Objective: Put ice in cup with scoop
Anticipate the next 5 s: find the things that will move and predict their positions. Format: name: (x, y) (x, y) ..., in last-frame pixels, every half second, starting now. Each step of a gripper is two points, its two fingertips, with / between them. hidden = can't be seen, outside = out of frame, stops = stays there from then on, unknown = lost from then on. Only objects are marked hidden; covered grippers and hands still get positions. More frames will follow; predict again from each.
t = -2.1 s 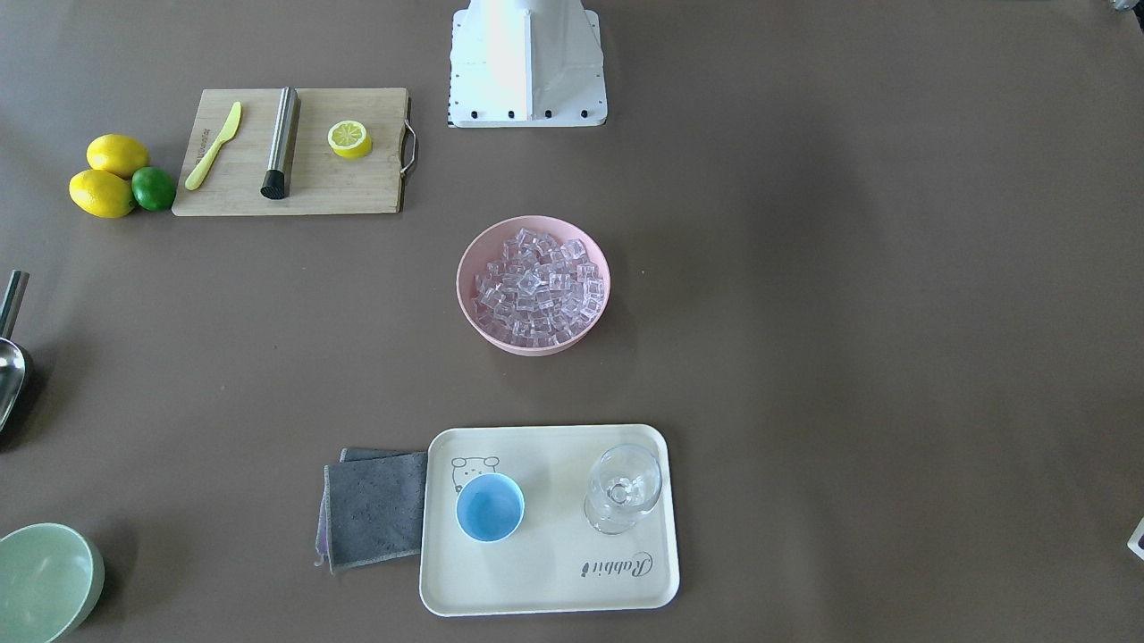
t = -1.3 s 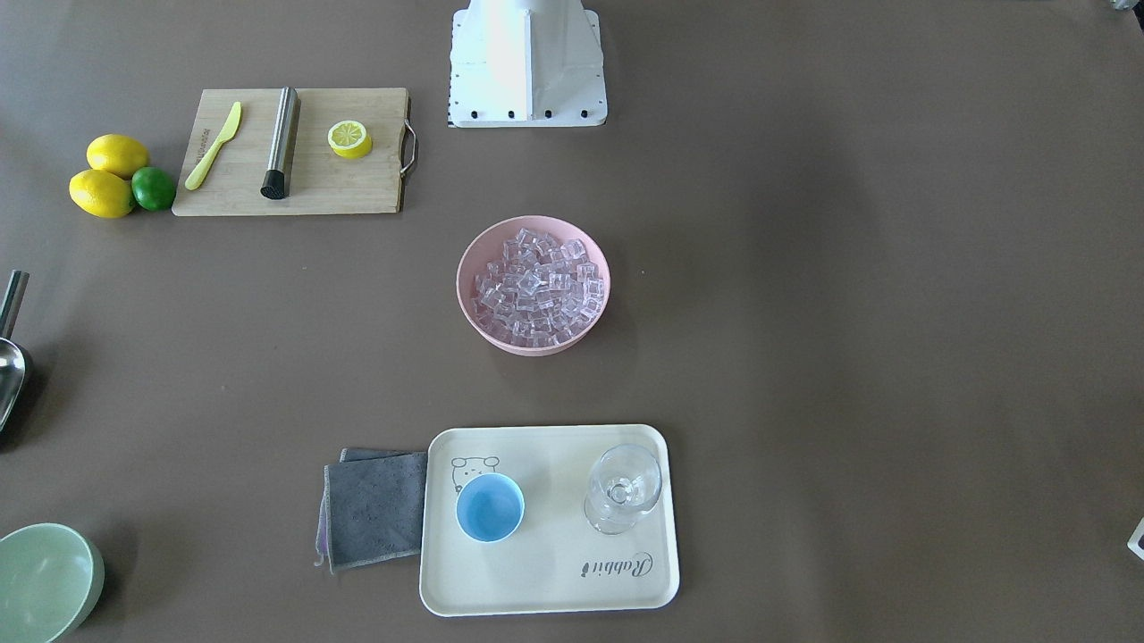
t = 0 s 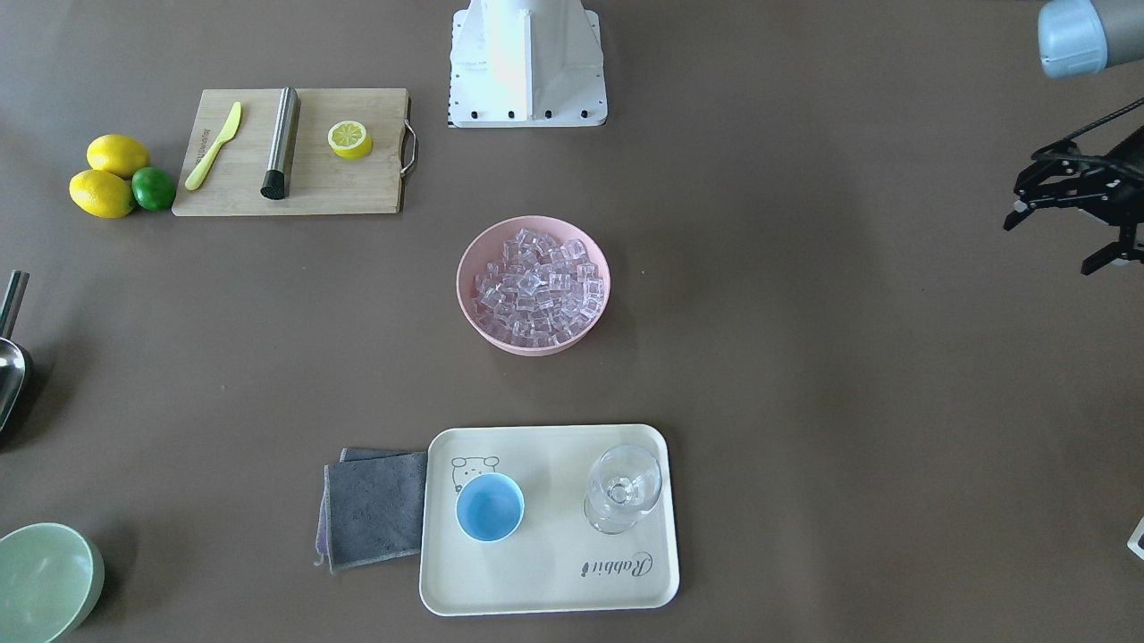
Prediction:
metal scoop: (5, 361) (5, 361) (5, 361) (5, 361) (6, 361) (11, 356) (17, 351) (24, 343) (67, 307) (114, 283) (166, 261)
robot's left gripper: (1087, 262)/(1014, 222) (933, 274)/(880, 222) (789, 279)/(757, 226) (729, 294)/(708, 241) (688, 287)/(673, 235) (663, 306)/(647, 255) (637, 318)/(623, 266) (622, 324)/(609, 271) stops
robot's right gripper: outside (18, 299)/outside (42, 297)/outside (49, 302)/outside (49, 303)/(14, 301) (41, 296)/(27, 295) (48, 273)/(33, 275) (37, 259)/(21, 265) (25, 252)/(9, 262) (48, 231)/(34, 245) (118, 208)/(108, 222)

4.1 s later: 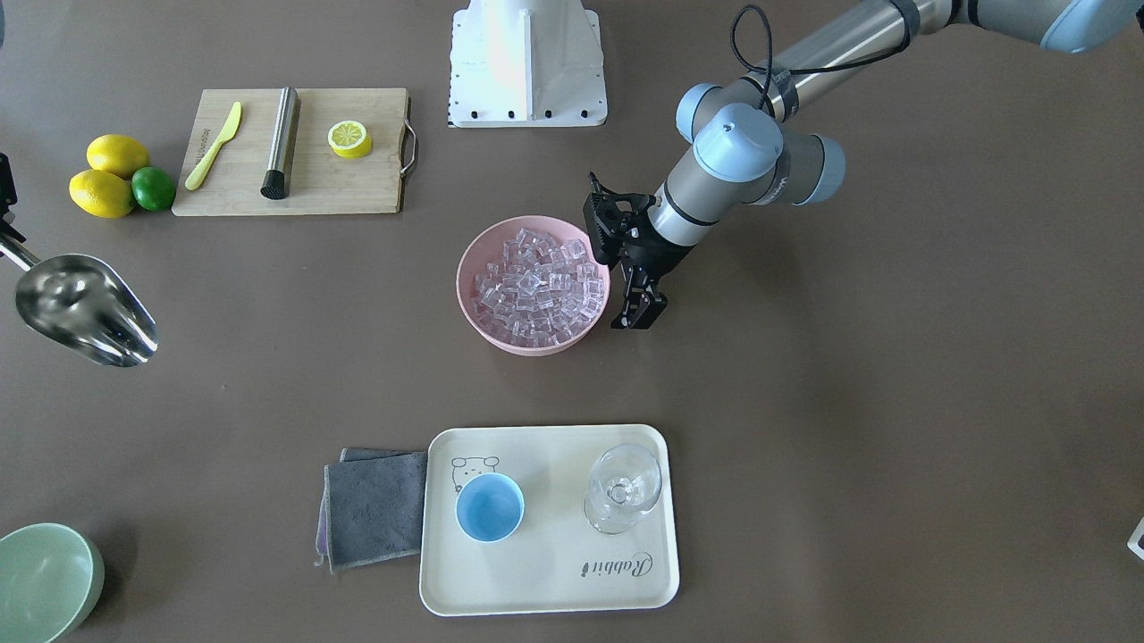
metal scoop: (75, 300) (121, 280) (174, 258) (231, 236) (287, 214) (349, 223) (413, 241) (441, 250) (453, 256) (466, 261) (480, 267)
robot's right gripper: (24, 247)/(9, 258) (59, 225)/(45, 238) (126, 205)/(117, 220) (170, 179)/(162, 193) (223, 177)/(216, 191) (287, 185)/(282, 200) (328, 203)/(325, 218) (345, 212)/(342, 228) (370, 214)/(368, 230) (375, 224)/(373, 239) (396, 232)/(394, 247)

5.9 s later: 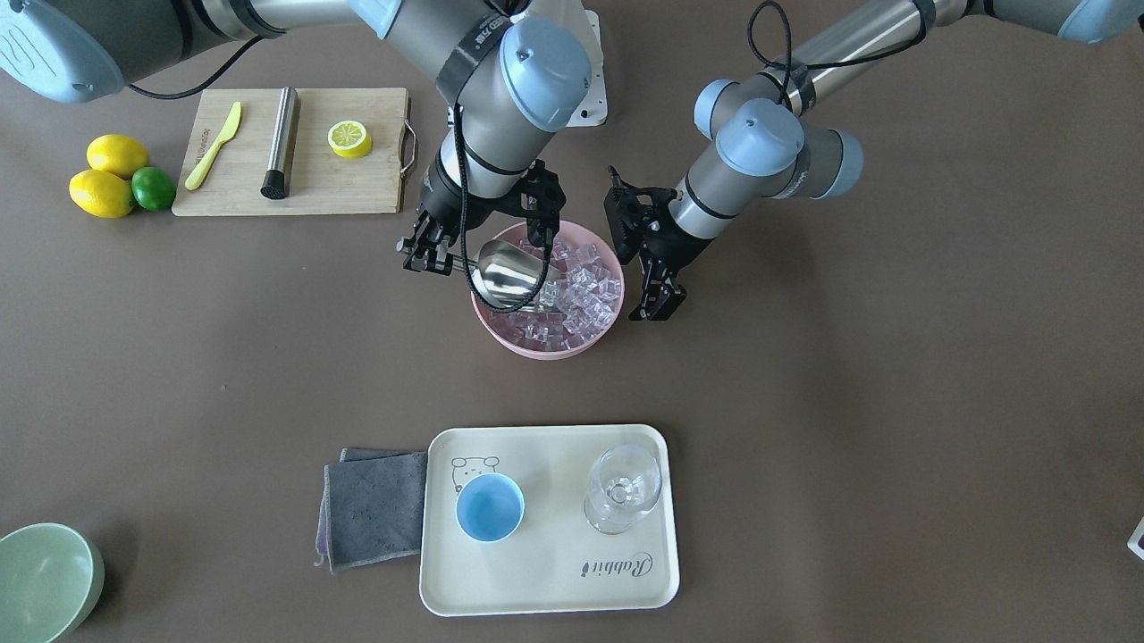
metal scoop: (508, 279) (509, 284) (511, 290) (513, 294) (510, 291) (508, 288) (494, 296) (439, 344) (406, 388) (412, 427) (419, 460)
small cluster of clear ice cubes: (554, 295) (557, 294) (560, 293) (562, 293) (552, 292) (542, 290) (523, 302) (467, 359) (434, 409) (438, 446) (443, 478)
robot's left gripper: (634, 319)/(620, 267) (634, 319)/(619, 267) (633, 319)/(619, 267) (633, 319)/(619, 267) (630, 318)/(617, 266) (631, 317)/(617, 266) (632, 317)/(618, 266) (633, 317)/(619, 266) (634, 313)/(620, 262) (671, 278)/(654, 225) (706, 263)/(690, 208)
robot's right gripper: (414, 255)/(413, 269) (411, 276)/(411, 289) (414, 286)/(414, 299) (421, 294)/(421, 307) (430, 287)/(430, 300) (429, 280)/(428, 293) (399, 283)/(397, 298) (338, 297)/(330, 311) (325, 325)/(313, 338) (332, 355)/(319, 368) (341, 373)/(328, 386)

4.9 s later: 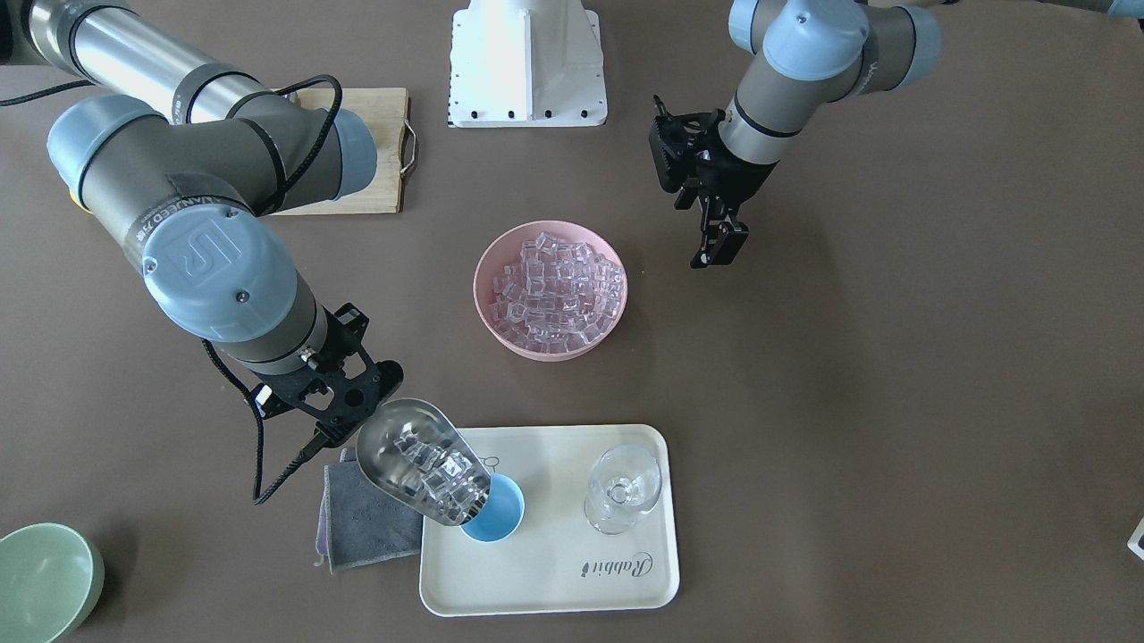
metal scoop: (417, 455) (425, 471) (428, 468) (426, 464) (421, 460) (418, 457) (414, 453) (412, 454) (412, 456) (403, 456) (269, 411)
small cluster of clear ice cubes: (441, 473) (448, 490) (451, 486) (448, 482) (444, 479) (442, 478) (440, 476) (455, 485) (477, 499) (497, 513) (497, 513)
robot's left gripper: (698, 264)/(682, 210) (719, 260)/(700, 206) (788, 269)/(755, 216) (1076, 289)/(1000, 243) outside outside outside outside outside outside outside
robot's right gripper: (341, 370)/(328, 383) (344, 382)/(331, 396) (334, 382)/(321, 397) (323, 377)/(311, 392) (318, 375)/(305, 390) (309, 364)/(297, 379) (302, 362)/(290, 378) (299, 368)/(287, 385) (298, 372)/(286, 388) (296, 373)/(283, 389) (215, 330)/(199, 343)

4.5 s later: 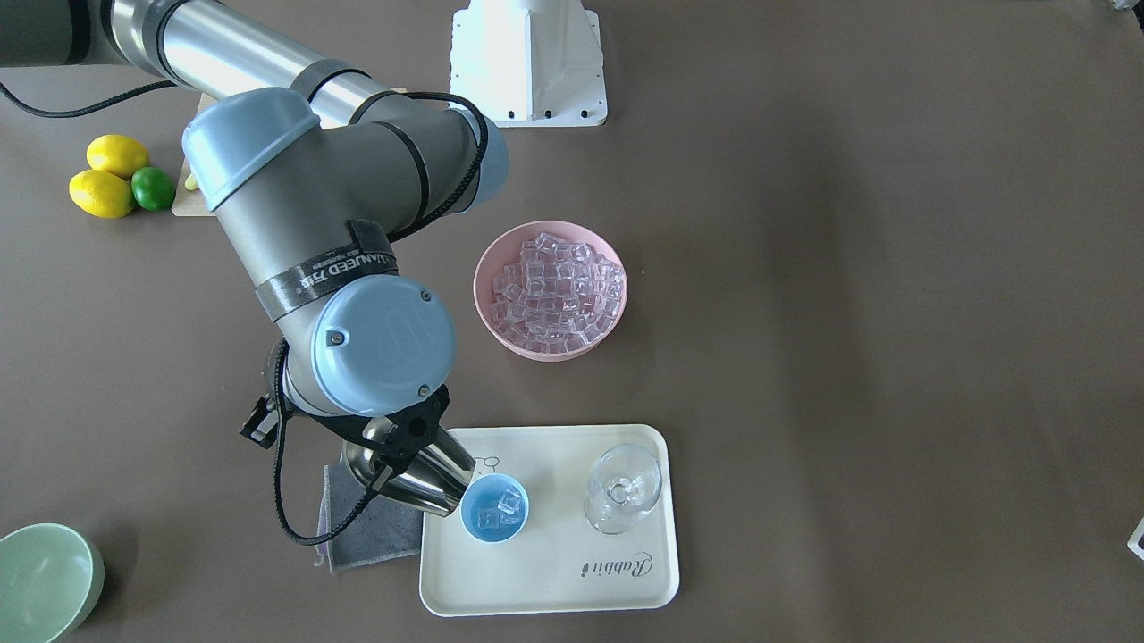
metal scoop: (411, 459) (277, 414) (143, 369) (51, 343) (28, 348) (6, 352) stops
robot's right gripper: (296, 373)/(284, 389) (223, 337)/(207, 351) (75, 242)/(56, 247) outside outside (18, 284)/(4, 285) (28, 279)/(14, 281) (30, 276)/(9, 277) (31, 259)/outside outside outside

